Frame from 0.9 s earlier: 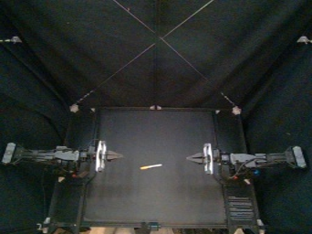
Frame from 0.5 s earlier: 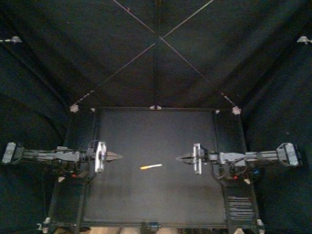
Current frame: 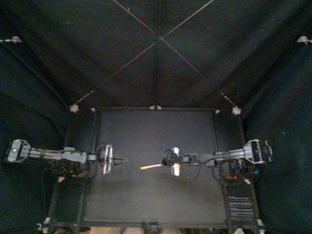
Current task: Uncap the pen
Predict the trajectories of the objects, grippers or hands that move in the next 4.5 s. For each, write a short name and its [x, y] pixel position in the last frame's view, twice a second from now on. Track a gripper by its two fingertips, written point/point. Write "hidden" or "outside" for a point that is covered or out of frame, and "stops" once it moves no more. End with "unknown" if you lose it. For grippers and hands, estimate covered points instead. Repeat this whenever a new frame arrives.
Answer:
white pen body: [152, 166] [152, 166] [152, 166] [152, 166] [148, 163] [146, 161] [145, 160] [146, 159] [151, 159] [158, 159]
orange pen cap: [144, 168] [144, 168] [144, 168] [143, 167] [139, 162] [137, 160] stops
robot's left gripper: [124, 161]/[124, 163] [126, 157]/[124, 169] [126, 158]/[124, 169] [126, 158]/[124, 169] [128, 154]/[128, 165] [133, 155]/[134, 165] [134, 154]/[134, 163] [134, 156]/[134, 162] stops
robot's right gripper: [163, 163]/[163, 163] [156, 169]/[156, 159] [157, 169]/[157, 159] [158, 168]/[159, 162] [155, 165]/[155, 161] [153, 163]/[153, 158] [152, 164]/[153, 159] [153, 163]/[153, 158] [157, 163]/[157, 158] [164, 162]/[164, 158]

